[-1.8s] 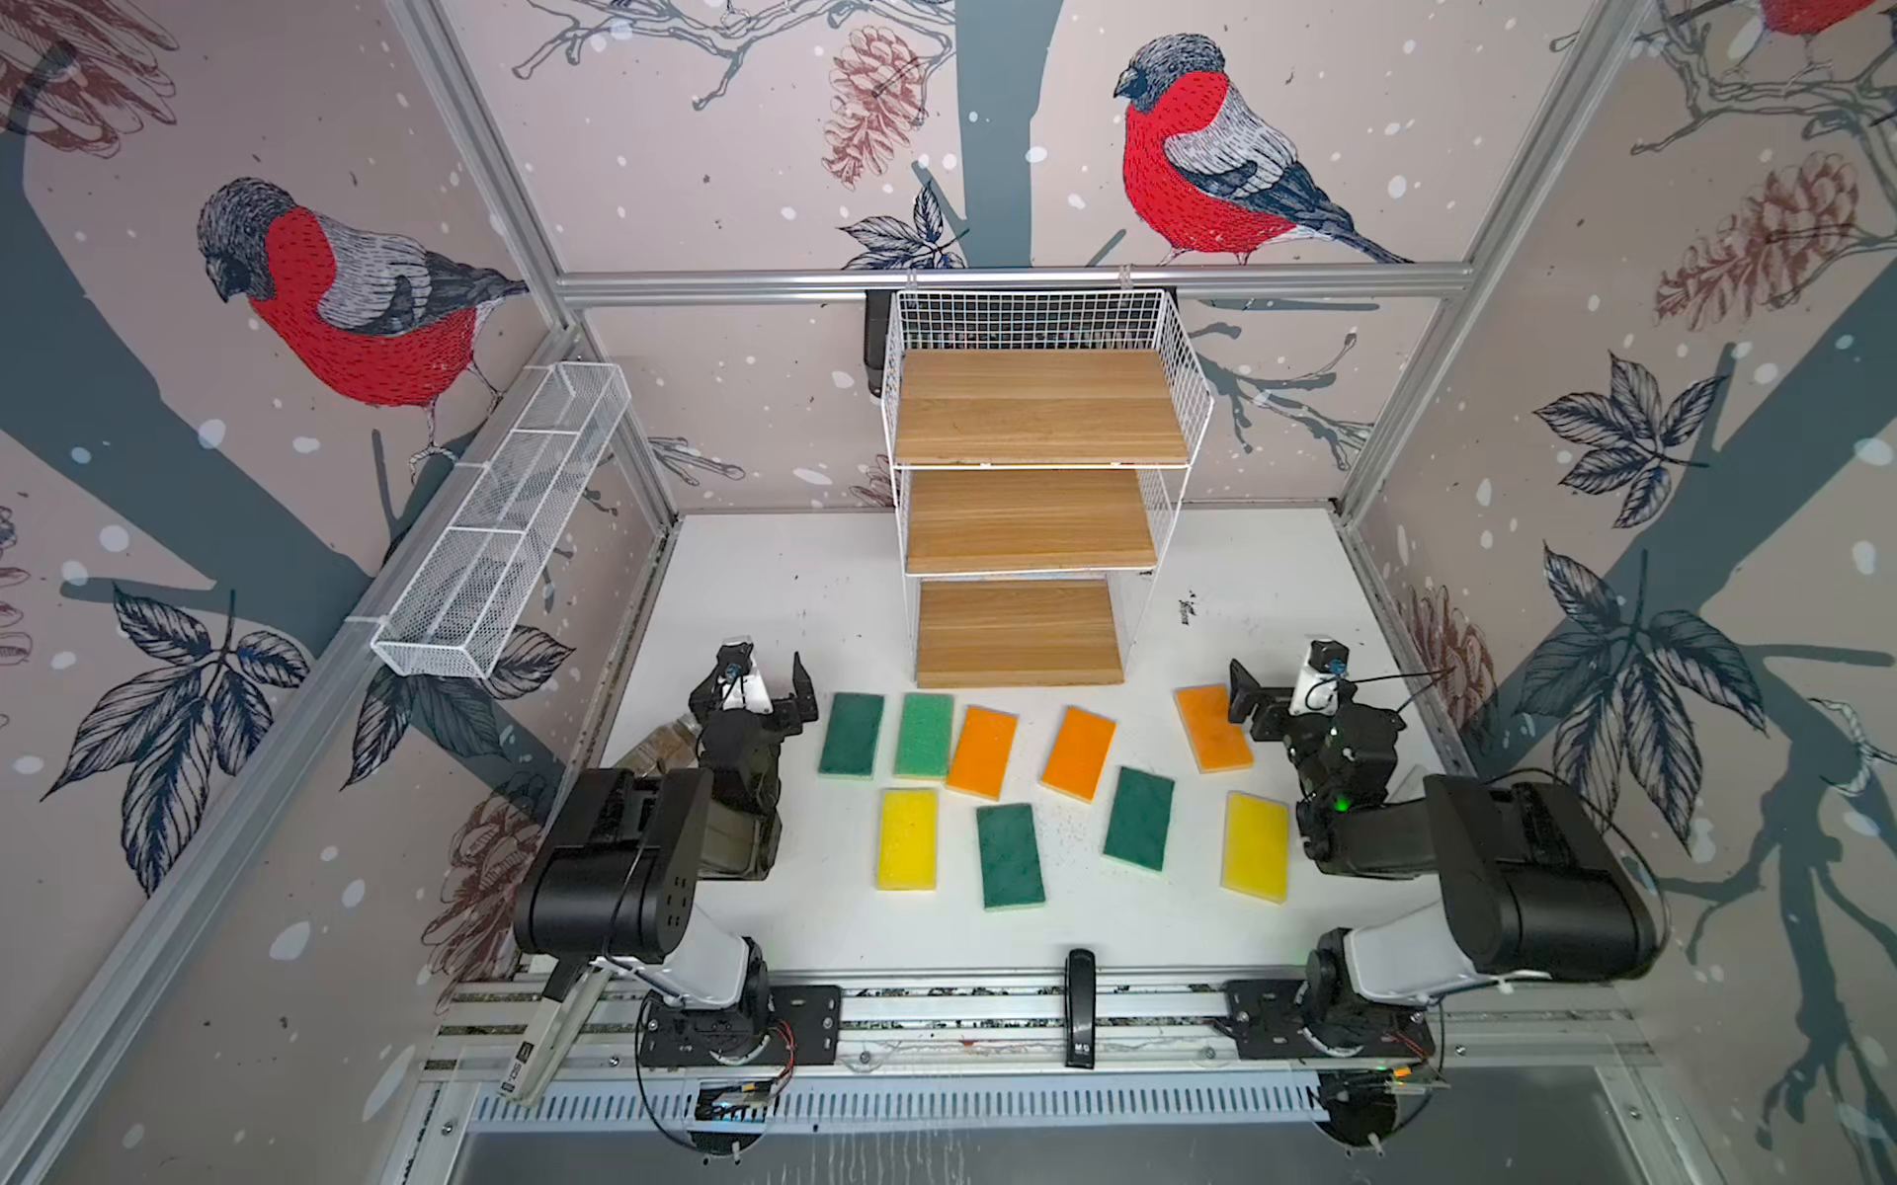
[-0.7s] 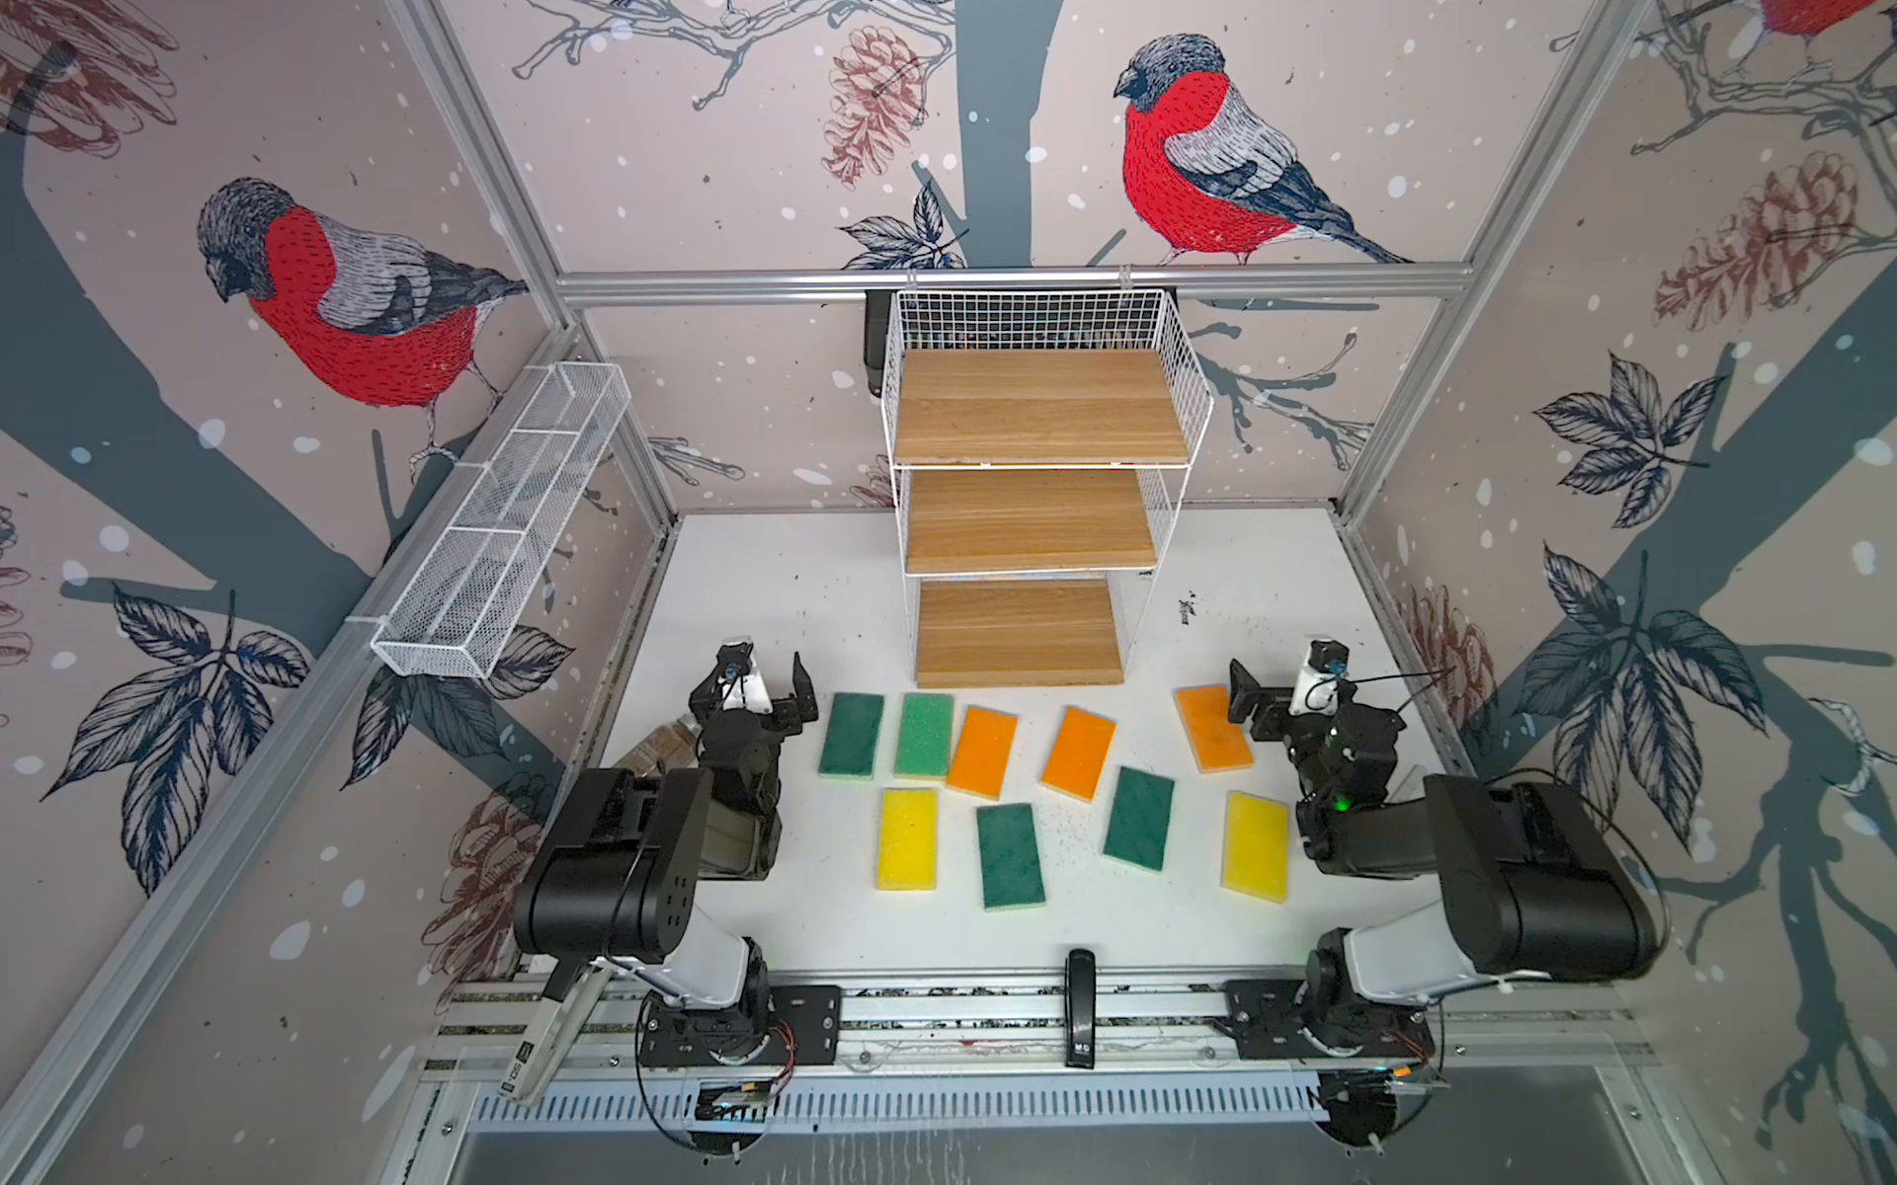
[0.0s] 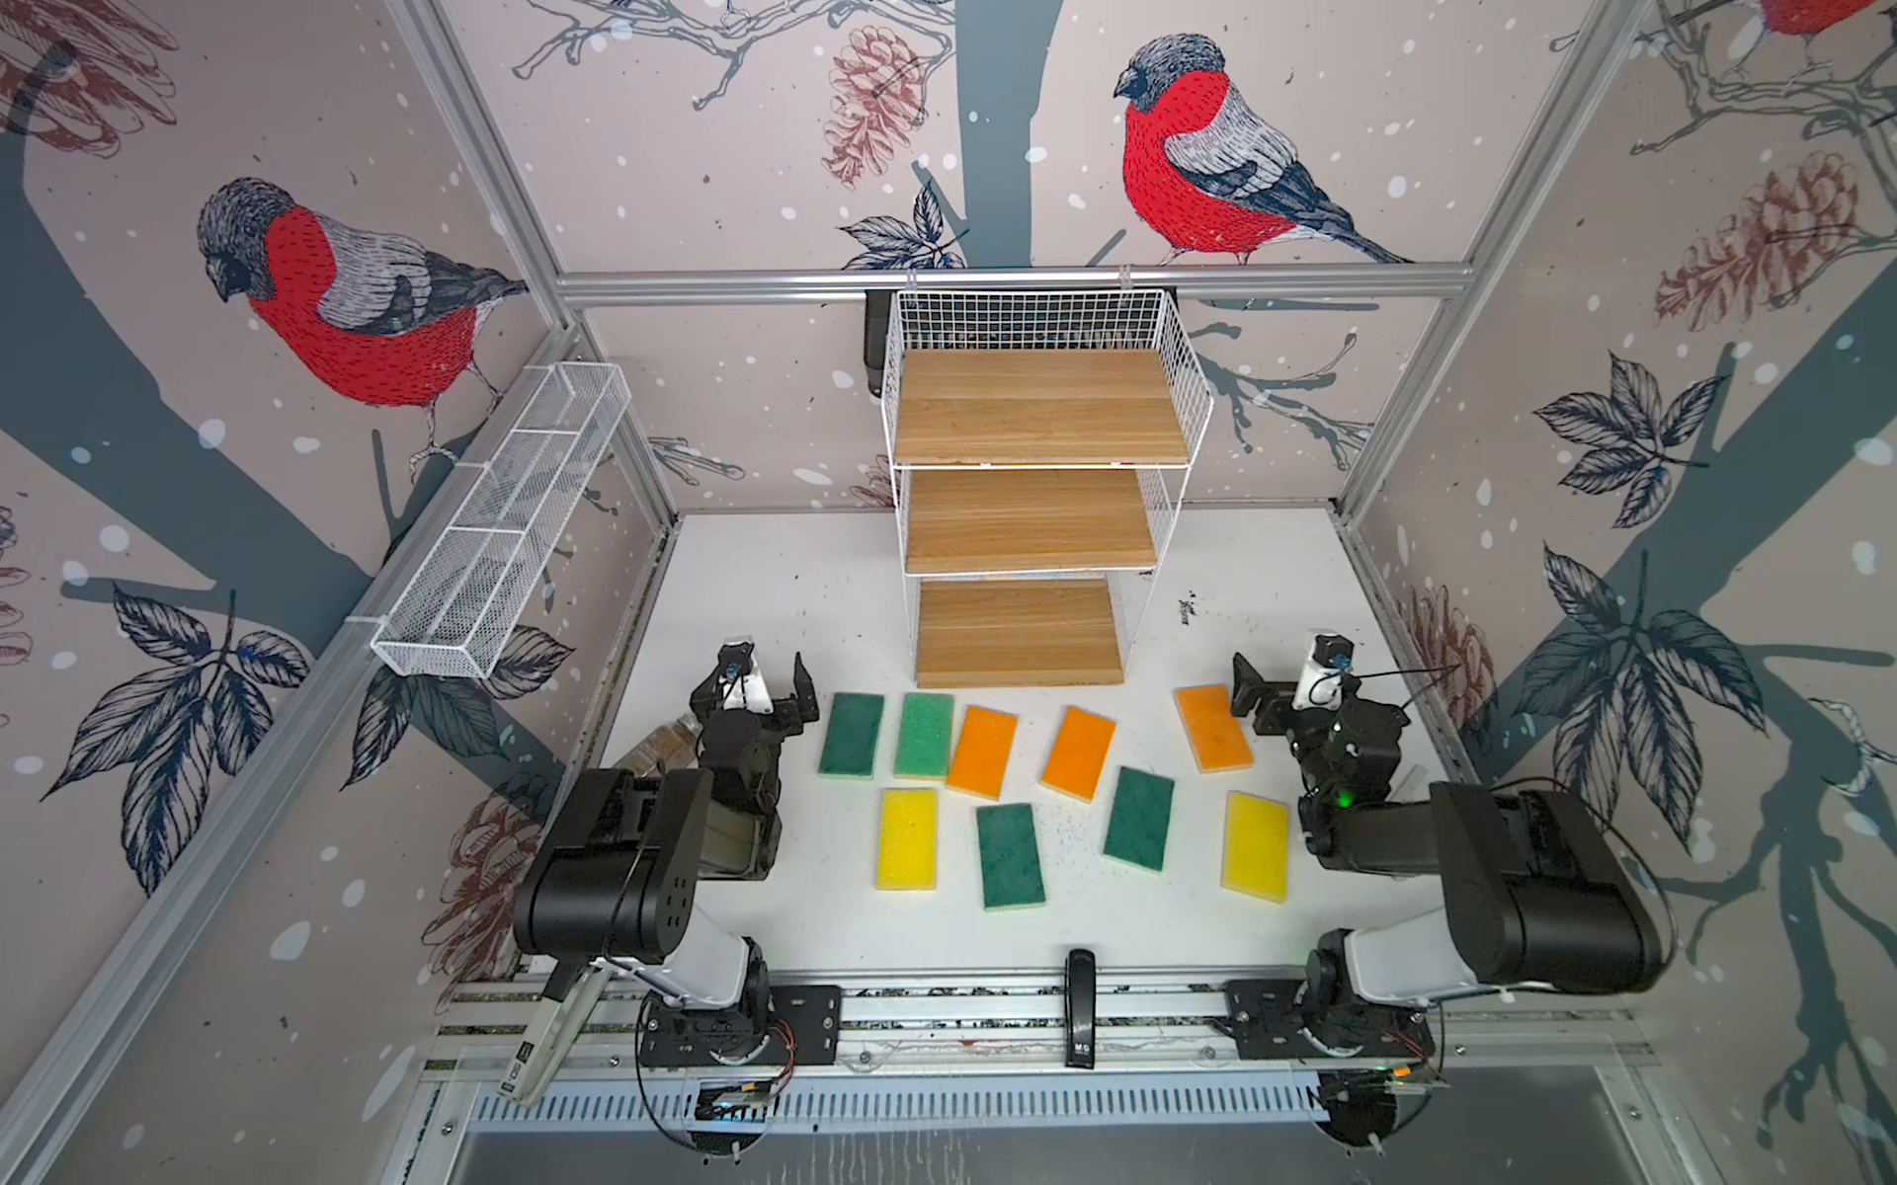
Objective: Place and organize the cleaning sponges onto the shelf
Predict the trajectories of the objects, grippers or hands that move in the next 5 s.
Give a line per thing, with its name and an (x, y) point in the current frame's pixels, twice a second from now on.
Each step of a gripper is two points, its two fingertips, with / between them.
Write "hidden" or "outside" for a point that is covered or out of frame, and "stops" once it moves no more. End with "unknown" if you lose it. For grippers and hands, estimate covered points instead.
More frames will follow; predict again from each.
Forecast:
left gripper: (720, 661)/(797, 655) (713, 638)/(794, 630) (705, 616)/(791, 604) (739, 639)/(815, 634) (759, 658)/(827, 655) (768, 664)/(836, 661) (766, 661)/(834, 659) (765, 662)/(835, 659) (772, 665)/(841, 662) stops
right gripper: (1239, 655)/(1310, 658) (1234, 638)/(1309, 643) (1230, 622)/(1307, 628) (1219, 664)/(1288, 668) (1209, 681)/(1272, 687) (1206, 684)/(1266, 690) (1194, 701)/(1253, 703) (1181, 713)/(1242, 710) stops

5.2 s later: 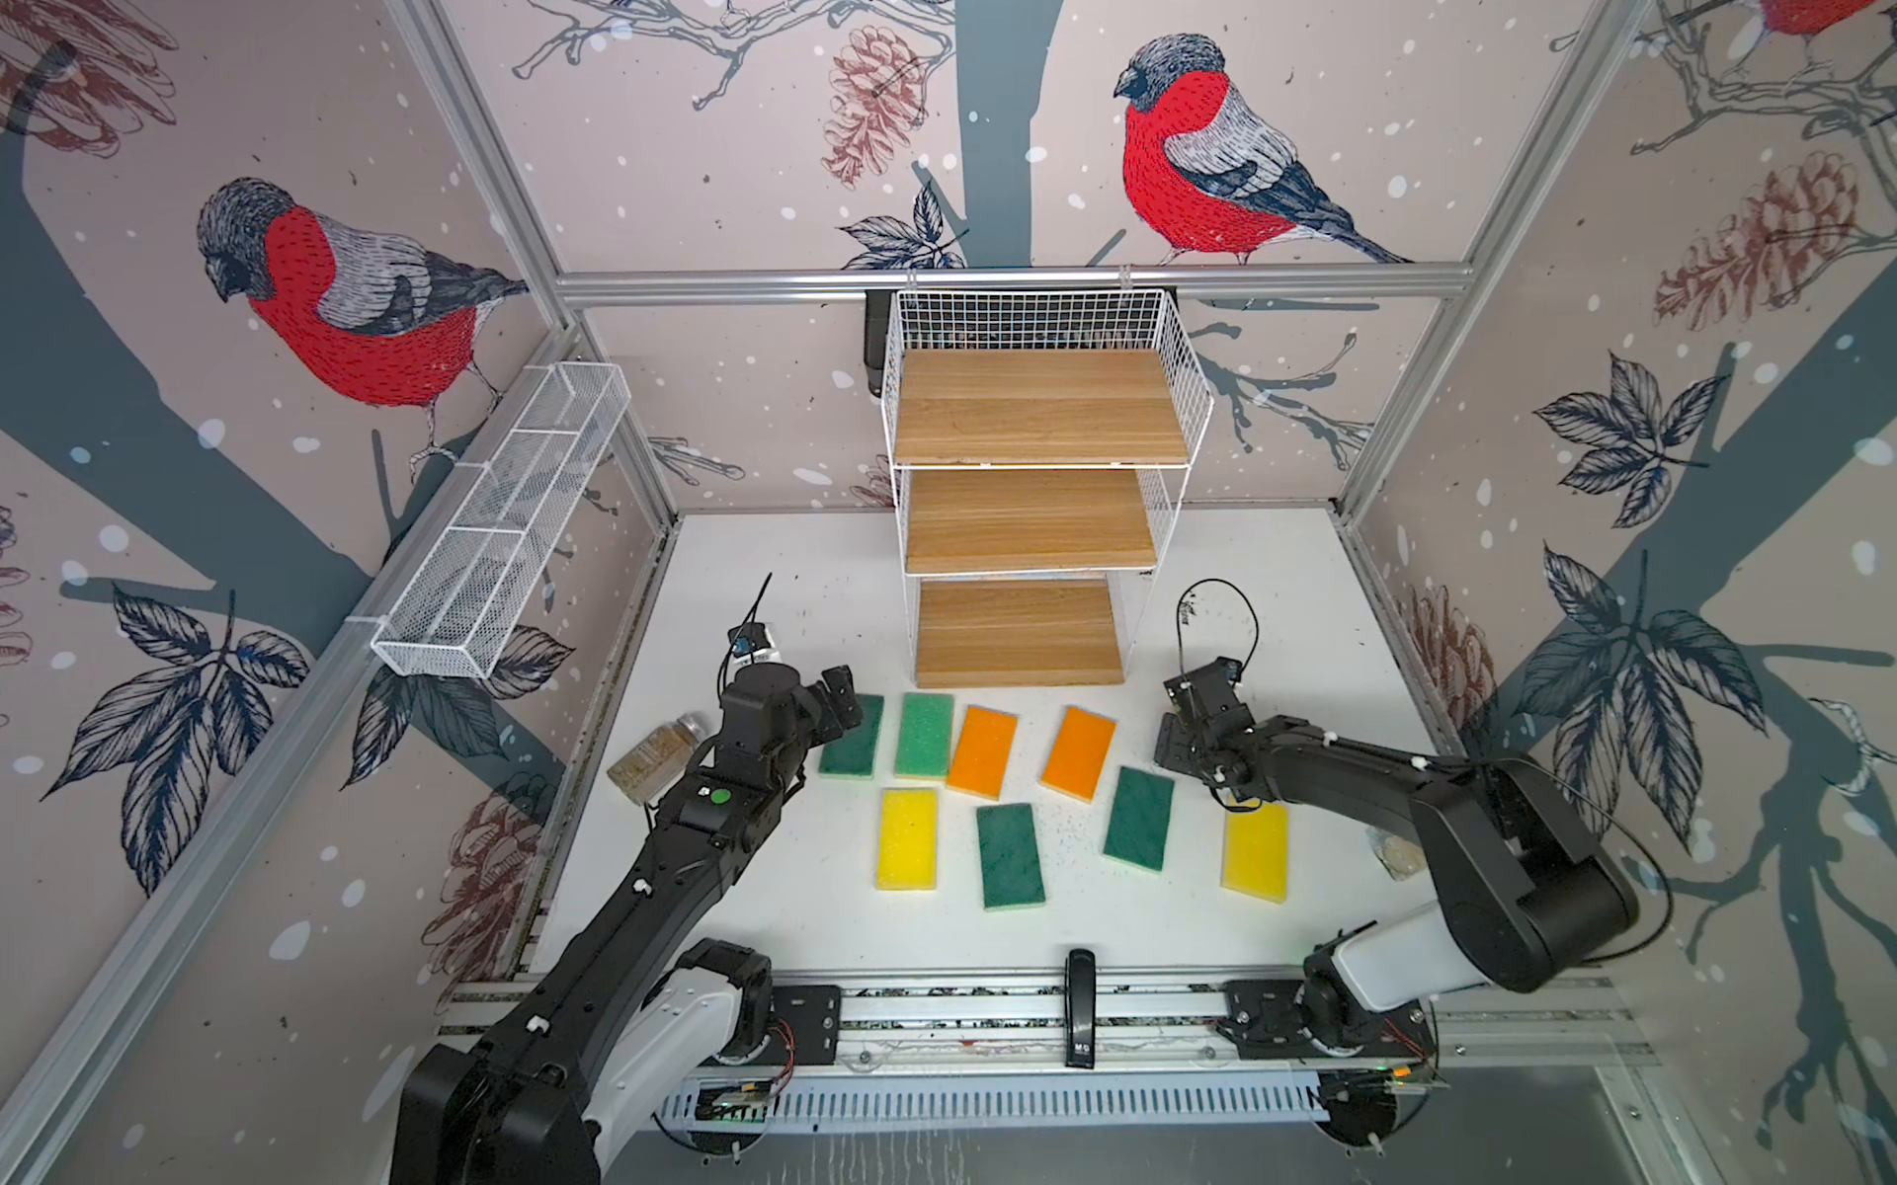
orange sponge: hidden hidden hidden (1180, 634) (1162, 575) (1144, 515) (1118, 433) (1126, 367) (1131, 355) (1125, 360) (1119, 383)
left gripper: (779, 670)/(848, 667) (779, 670)/(848, 667) (777, 664)/(847, 661) (771, 658)/(845, 655) (765, 652)/(840, 649) (759, 646)/(836, 643) (756, 640)/(833, 637) (762, 631)/(839, 628) stops
right gripper: (1183, 729)/(1239, 720) (1183, 726)/(1239, 720) (1171, 701)/(1230, 696) (1150, 661)/(1215, 658) (1132, 607)/(1202, 603) (1114, 554)/(1189, 548) (1088, 477)/(1162, 465) (1097, 409)/(1168, 400) (1099, 396)/(1170, 390) (1093, 396)/(1161, 393) (1086, 404)/(1154, 401)

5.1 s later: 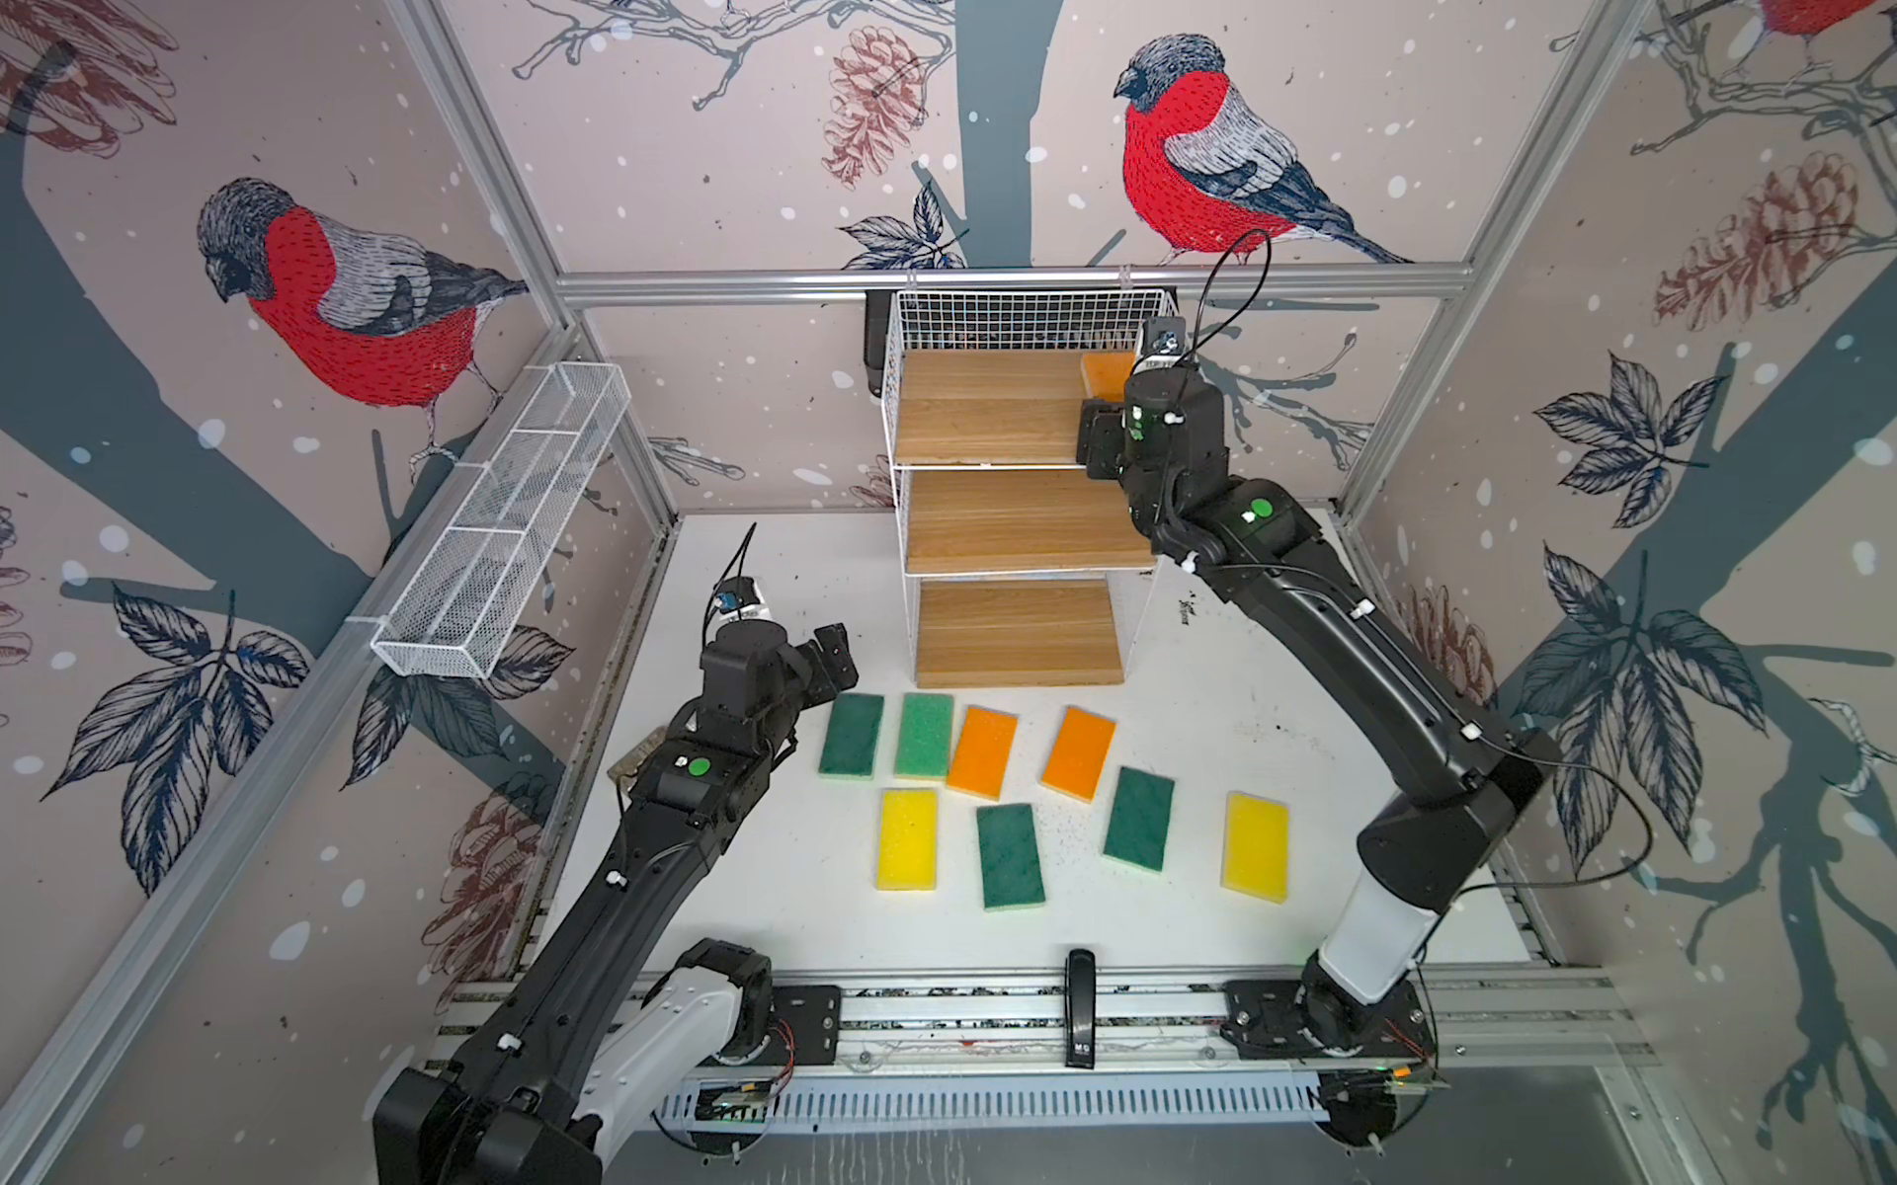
left gripper: (768, 628)/(845, 625) (768, 628)/(845, 625) (768, 628)/(845, 625) (768, 628)/(845, 625) (773, 637)/(847, 635) (792, 664)/(858, 666) (817, 689)/(876, 695) (819, 695)/(879, 703) (862, 713)/(915, 723) (926, 734)/(973, 746) (956, 739)/(1007, 751)
right gripper: (1085, 406)/(1153, 403) (1082, 403)/(1153, 400) (1075, 401)/(1153, 398) (1073, 405)/(1153, 402) (1102, 454)/(1185, 451) (1143, 551)/(1224, 548) (1160, 633)/(1233, 629) (1124, 676)/(1193, 668) (1107, 693)/(1174, 686) (1120, 697)/(1185, 692) (1136, 699)/(1203, 696)

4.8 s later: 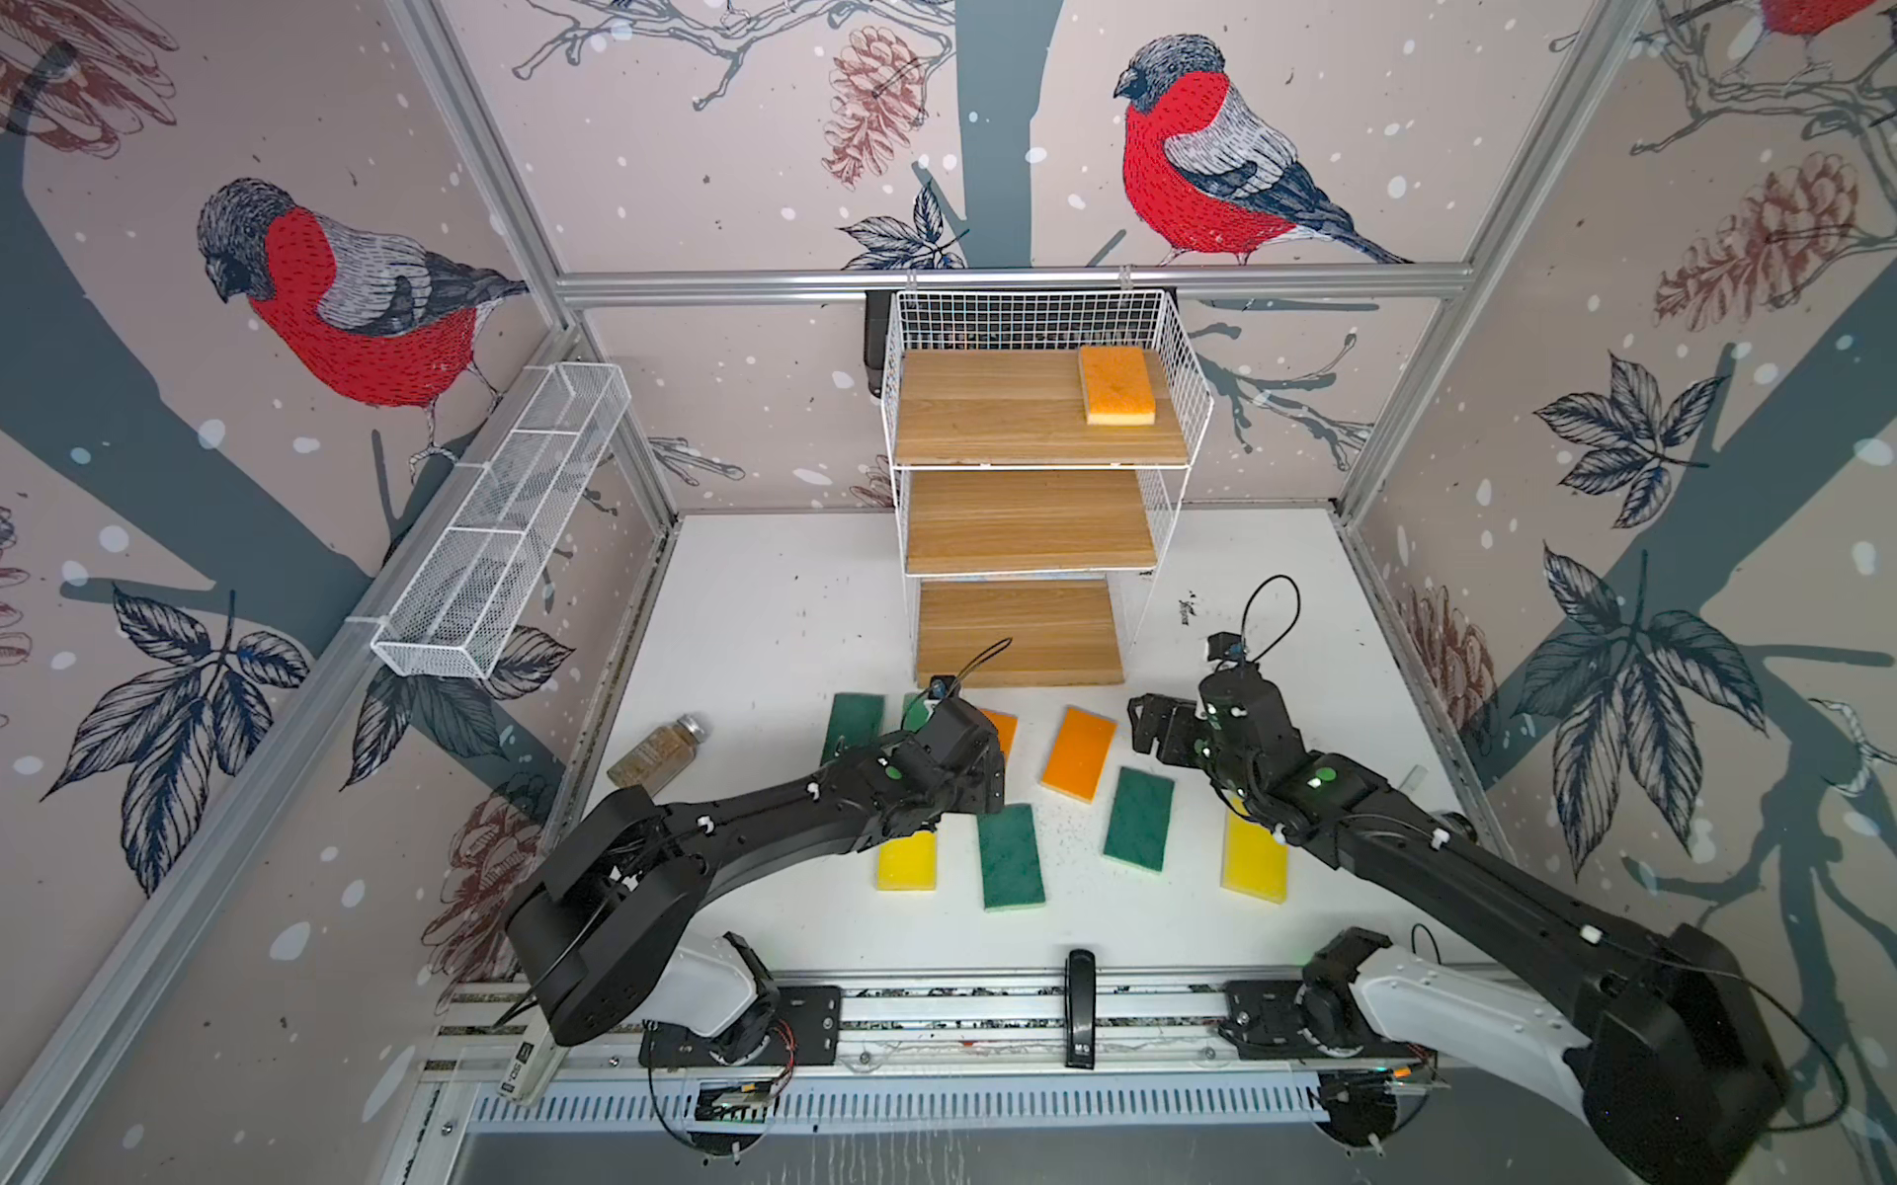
orange sponge: (981, 750) (981, 750) hidden hidden hidden hidden hidden (999, 658) (1004, 613) (1024, 518) (1048, 415)
left gripper: (954, 738)/(1002, 750) (957, 741)/(1014, 752) (957, 741)/(1017, 755) (959, 742)/(1014, 755) (960, 743)/(1011, 755) (960, 741)/(1011, 753) (960, 722)/(1013, 734) (965, 679)/(1023, 693) (969, 627)/(1028, 642) (985, 538)/(1048, 552) (1006, 439)/(1072, 454)

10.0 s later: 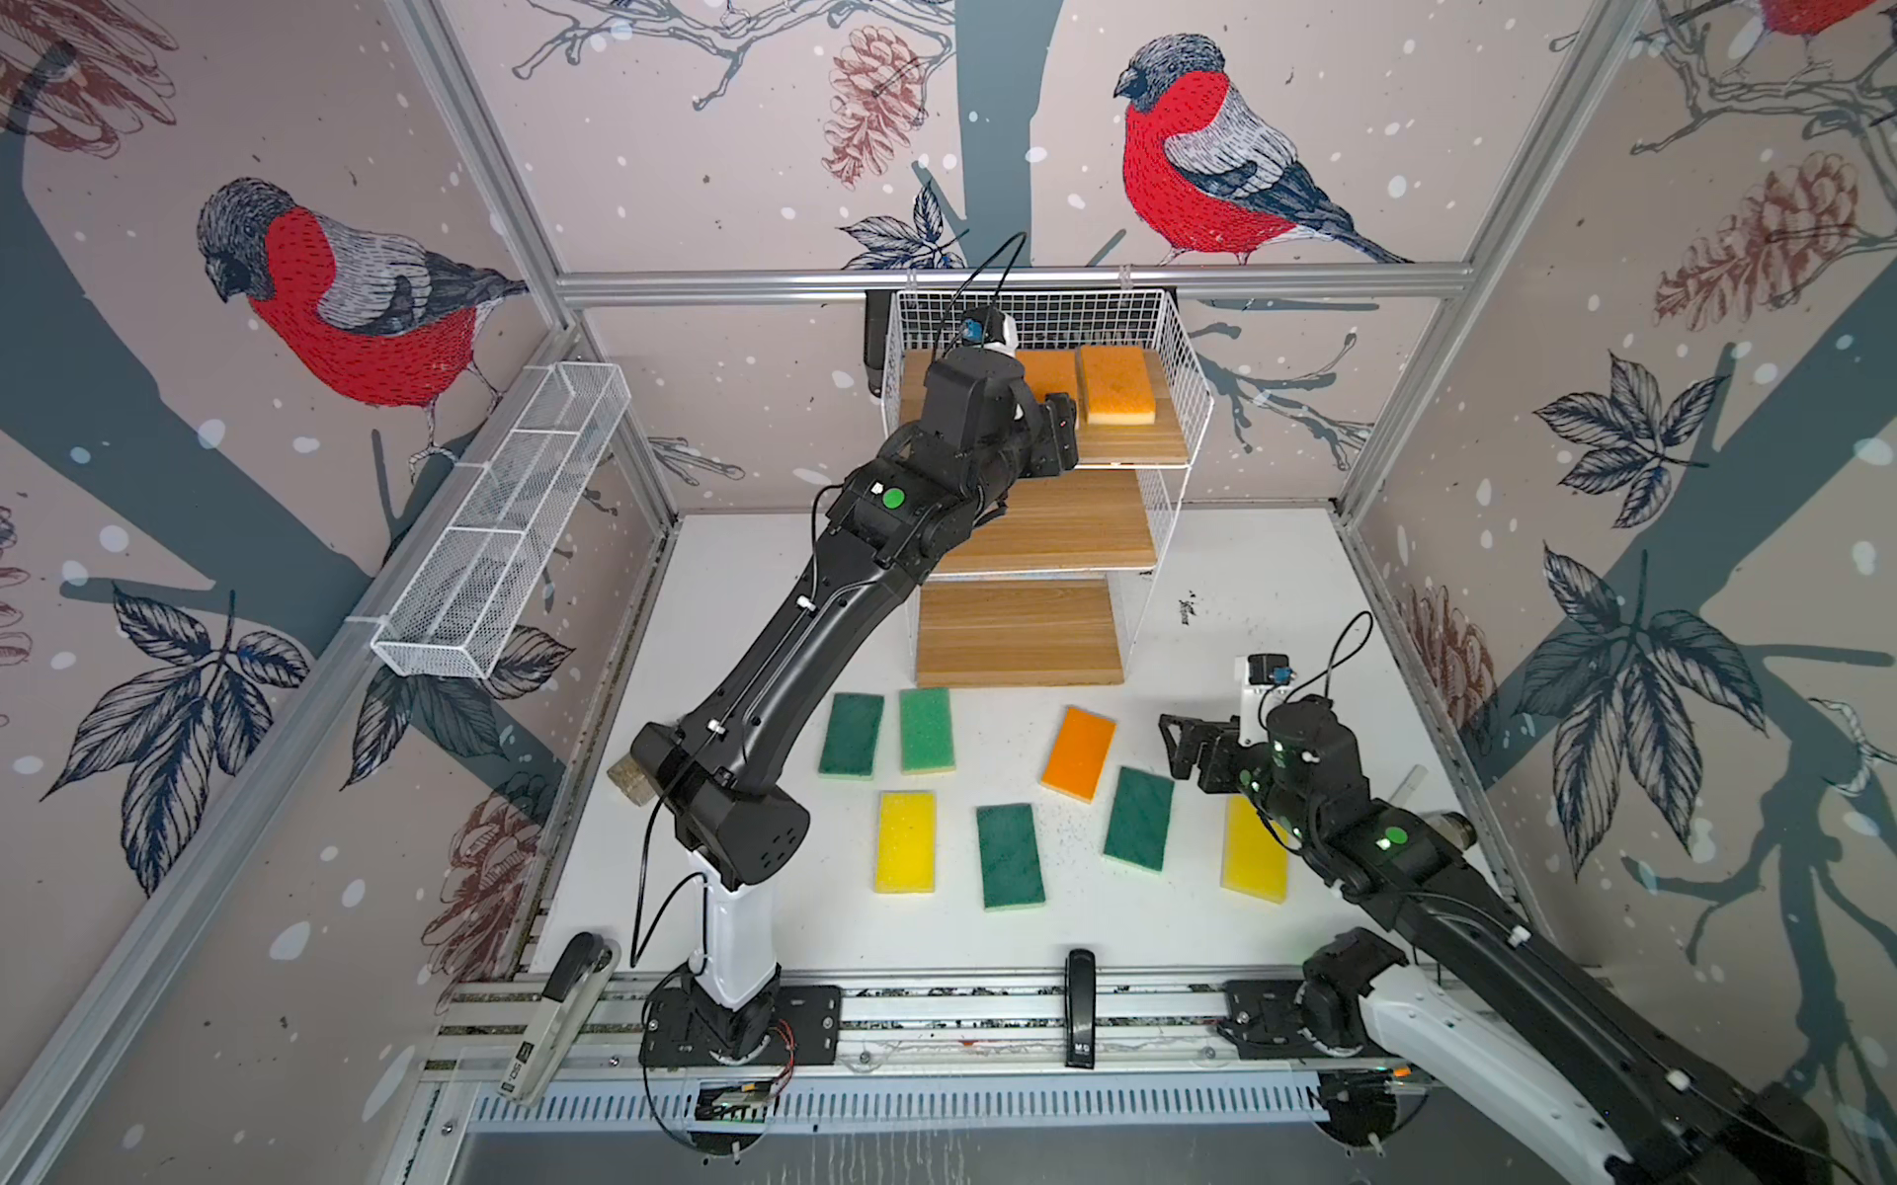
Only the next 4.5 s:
left gripper: (987, 400)/(1064, 403) (992, 405)/(1055, 415) (997, 404)/(1057, 416) (1003, 401)/(1060, 413) (1012, 416)/(1079, 432) (1017, 457)/(1095, 478) (983, 623)/(1047, 641) (996, 725)/(1056, 743) (1023, 742)/(1082, 761) (1049, 758)/(1109, 779)

